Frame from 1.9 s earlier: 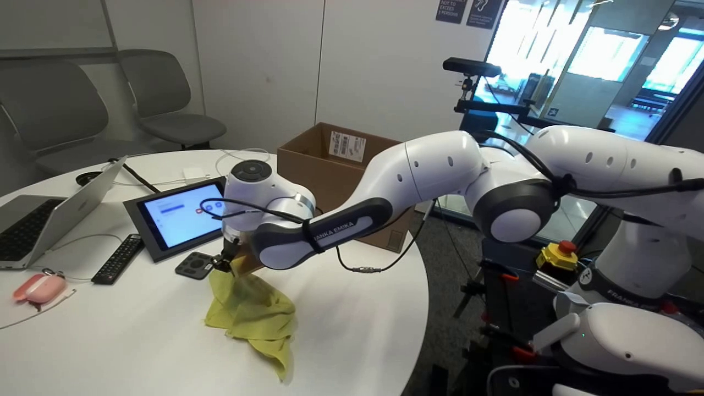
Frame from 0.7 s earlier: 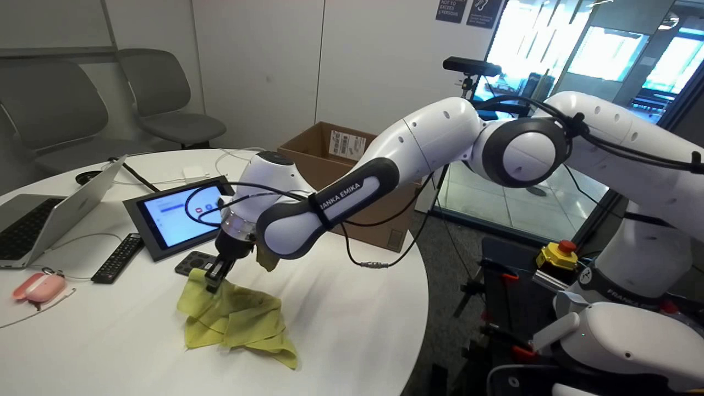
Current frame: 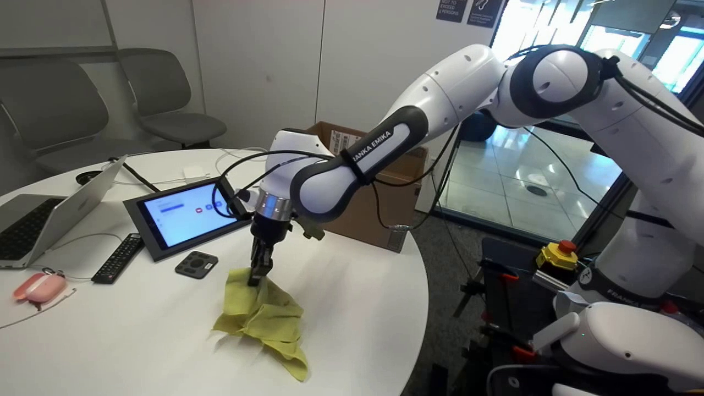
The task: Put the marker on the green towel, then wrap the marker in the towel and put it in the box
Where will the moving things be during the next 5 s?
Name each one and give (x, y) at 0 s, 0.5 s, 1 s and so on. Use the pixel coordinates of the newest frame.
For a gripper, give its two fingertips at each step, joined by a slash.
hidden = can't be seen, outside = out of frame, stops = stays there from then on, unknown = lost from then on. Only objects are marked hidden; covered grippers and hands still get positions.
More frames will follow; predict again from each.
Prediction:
green towel: (264, 318) (291, 334) (301, 342) (306, 343) (308, 340) (311, 339) (314, 338) (318, 339) (319, 341) (316, 342) (304, 327)
gripper: (253, 283)/(253, 283) (298, 306)/(298, 306) (329, 347)/(330, 348) (323, 338)/(335, 352) (318, 303)/(338, 333) (319, 296)/(324, 331) (319, 313)/(308, 349) (321, 319)/(300, 351) (321, 324)/(298, 355) (316, 328)/(300, 349) (300, 323)/(296, 328)

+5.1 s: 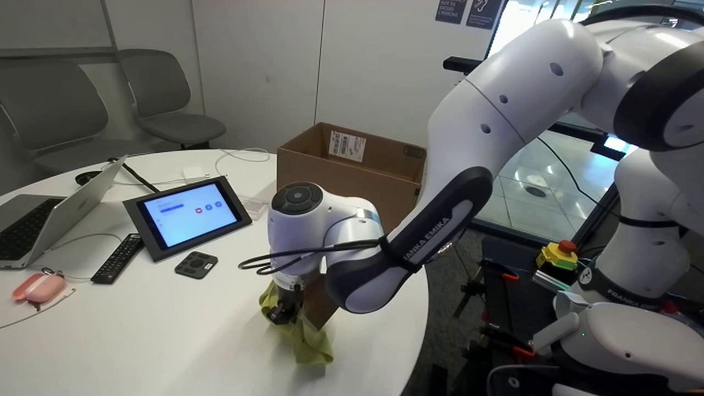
green towel: (299, 321) (295, 268) (312, 201) (341, 154) (360, 148) (374, 152) (377, 161) (380, 168) hidden hidden hidden
gripper: (296, 315)/(293, 318) (295, 265)/(291, 267) (309, 192)/(305, 193) (341, 138)/(338, 138) (367, 130)/(363, 129) (376, 147)/(373, 146) (376, 163)/(374, 162) (377, 174)/(373, 172) (382, 176)/(366, 169) (380, 151)/(359, 141) (370, 117)/(342, 105)

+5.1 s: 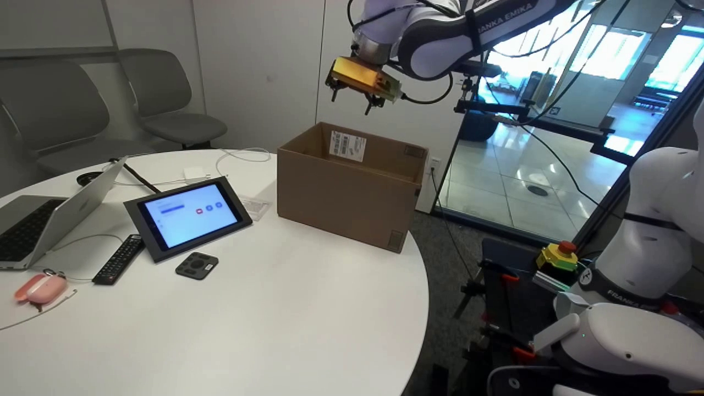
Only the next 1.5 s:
gripper: (365, 110)/(334, 98) (360, 92)/(321, 80) (389, 96)/(350, 90) (440, 93)/(417, 100)

